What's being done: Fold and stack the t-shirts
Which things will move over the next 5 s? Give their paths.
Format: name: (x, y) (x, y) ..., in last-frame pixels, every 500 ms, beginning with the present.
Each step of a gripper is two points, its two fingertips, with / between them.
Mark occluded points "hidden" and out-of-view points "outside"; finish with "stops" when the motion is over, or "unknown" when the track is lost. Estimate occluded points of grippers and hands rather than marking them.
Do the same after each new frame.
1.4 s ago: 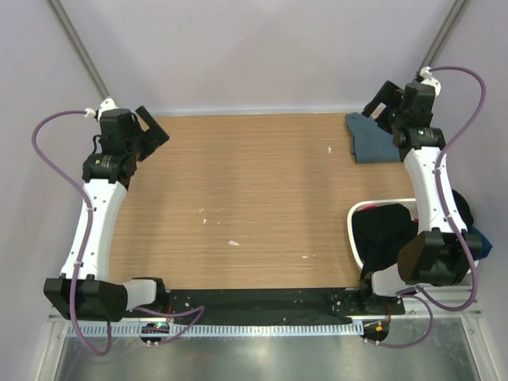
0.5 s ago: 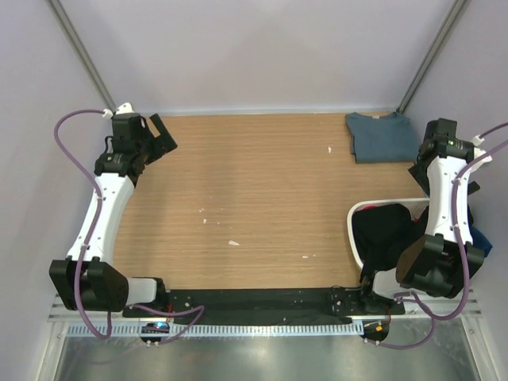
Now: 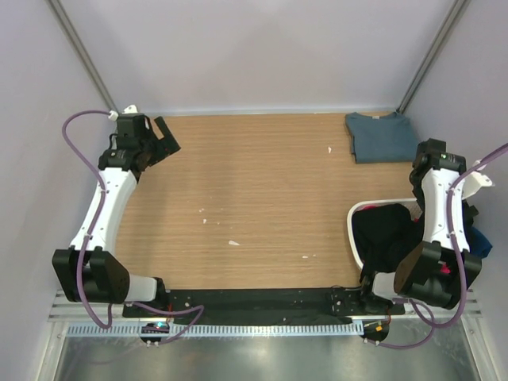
black t-shirt with blue star print: (452, 216) (440, 197) (427, 178) (394, 146) (276, 79) (206, 150) (222, 216) (222, 216) (222, 215) (223, 193) (230, 140)
robot's left gripper: (152, 159)/(177, 145) (153, 158)/(178, 143) (152, 158)/(177, 143) (150, 154)/(176, 140) (148, 152)/(174, 138) (134, 154)/(162, 139) (141, 205)/(165, 186) (139, 235)/(153, 214) (148, 222)/(156, 209) (142, 161)/(143, 161) (119, 96)/(120, 96)
robot's right gripper: (430, 210)/(445, 235) (427, 220)/(442, 241) (443, 211)/(443, 212) (393, 85)/(394, 86) (287, 13)/(289, 13) (238, 130)/(238, 130) (267, 180)/(291, 171) (244, 170)/(266, 164) (243, 180)/(259, 174) (267, 128)/(267, 128) (312, 81)/(312, 81)

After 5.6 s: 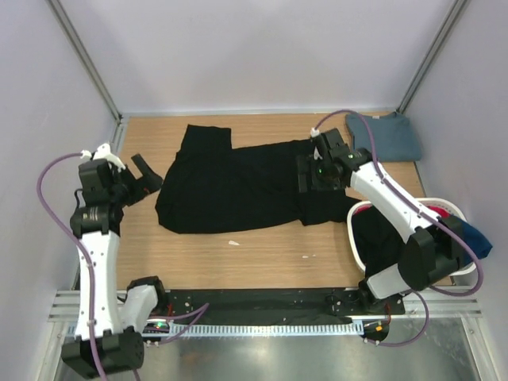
robot's left gripper: (136, 192)/(161, 178) (174, 170)/(195, 158) (182, 177)/(198, 171) (193, 179)/(202, 175) (202, 173)/(202, 173) (190, 169)/(200, 166) (193, 175)/(201, 173) (197, 173)/(201, 172) (197, 170)/(197, 170) (190, 184)/(191, 184) (197, 245)/(197, 245)
robot's right gripper: (301, 190)/(326, 188) (295, 176)/(317, 178) (303, 179)/(325, 182) (307, 174)/(328, 177) (309, 173)/(331, 176) (309, 174)/(330, 177) (310, 179)/(331, 182) (310, 179)/(331, 182) (310, 178)/(331, 182) (309, 177)/(330, 180) (310, 182)/(332, 185)

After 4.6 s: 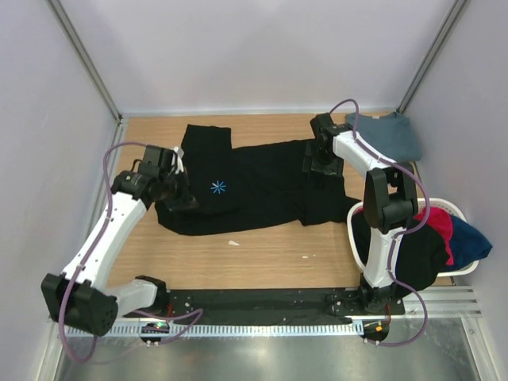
black t-shirt with blue star print: (248, 184) (247, 187) (245, 190) (242, 192) (241, 193) (237, 192) (237, 198) (242, 206) stops
robot's left gripper: (199, 205)/(199, 205) (193, 252)/(194, 252) (183, 239)/(184, 239) (152, 217)/(152, 217) (146, 220)/(146, 220) (128, 206)/(129, 206) (125, 226)/(125, 226) (101, 221)/(124, 195) (153, 176)/(175, 163) (168, 153)/(186, 145) (167, 171)/(184, 164)
robot's right gripper: (309, 177)/(330, 180) (312, 184)/(334, 187) (315, 186)/(337, 189) (316, 196)/(336, 200) (320, 200)/(326, 202) (325, 198)/(325, 198) (326, 257)/(327, 257) (307, 211)/(331, 214) (313, 162)/(333, 168) (309, 154)/(326, 160) (311, 158)/(328, 164)

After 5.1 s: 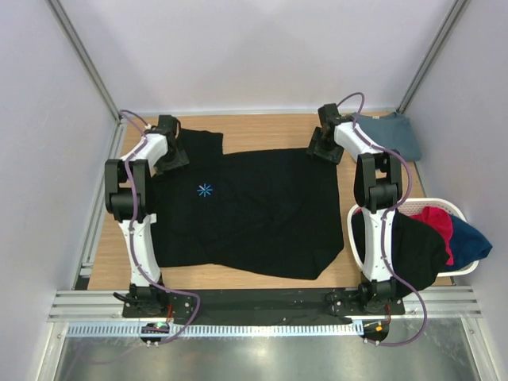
black t-shirt with blue star print: (241, 208) (241, 213) (242, 214) (242, 214) (242, 214) (242, 214) (242, 213) (242, 211) (240, 184) (240, 132) (227, 115)
robot's left gripper: (165, 176)/(182, 170) (161, 188)/(180, 183) (164, 125)/(183, 120) (181, 137)/(194, 134) (180, 139)/(191, 137) (185, 139)/(185, 139) (185, 138)/(185, 138) (185, 137)/(186, 137) (178, 95)/(178, 95) (144, 44)/(145, 44) (74, 21)/(75, 21)
robot's right gripper: (311, 160)/(328, 166) (315, 171)/(333, 176) (322, 145)/(340, 152) (327, 150)/(345, 156) (327, 153)/(344, 159) (326, 152)/(343, 158) (323, 151)/(339, 157) (331, 154)/(331, 154) (330, 133)/(330, 133) (358, 68)/(358, 68) (394, 54)/(394, 54)

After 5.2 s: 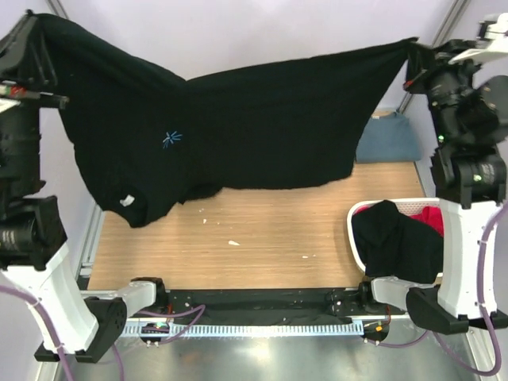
black t-shirt with blue star print: (214, 123) (222, 190) (232, 197) (251, 216) (246, 208) (238, 189) (238, 190) (238, 190) (239, 190) (240, 193) (243, 198)
robot's left gripper: (32, 13)/(33, 13) outside outside (184, 82)/(184, 82) (176, 93)/(176, 93) (164, 81)/(164, 81) (172, 94)/(172, 94) (170, 96)/(170, 96) (178, 108)/(178, 108) (178, 123)/(178, 123) (187, 149)/(187, 149)
robot's right gripper: (415, 42)/(415, 42) outside (429, 76)/(429, 76) (347, 123)/(347, 123) (328, 124)/(328, 124) (323, 113)/(323, 113) (324, 109)/(324, 109) (324, 107)/(324, 107) (327, 110)/(327, 110) (328, 117)/(328, 117) (333, 116)/(333, 116)

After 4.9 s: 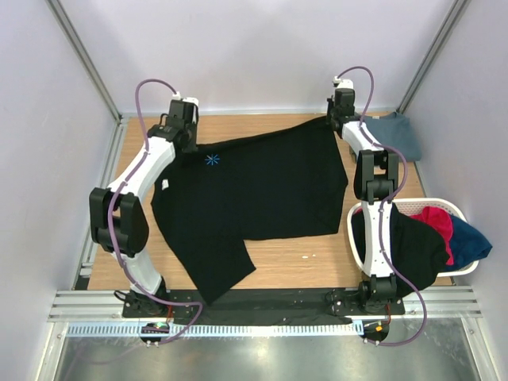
robot's left gripper: (187, 146)/(187, 146) (176, 151)/(176, 151) (176, 156)/(177, 156) (172, 158)/(172, 158) (169, 159)/(169, 160) (174, 174)/(174, 175) (177, 181)/(178, 182) (168, 185)/(192, 188) (175, 180)/(189, 172) (162, 174)/(171, 166) (164, 165)/(166, 163)
robot's right gripper: (333, 116)/(333, 116) (334, 120)/(334, 120) (335, 128)/(335, 128) (338, 133)/(338, 133) (338, 142)/(338, 142) (329, 140)/(347, 141) (329, 135)/(347, 138) (327, 140)/(345, 144) (315, 140)/(333, 144) (310, 144)/(329, 147) (307, 147)/(326, 149)

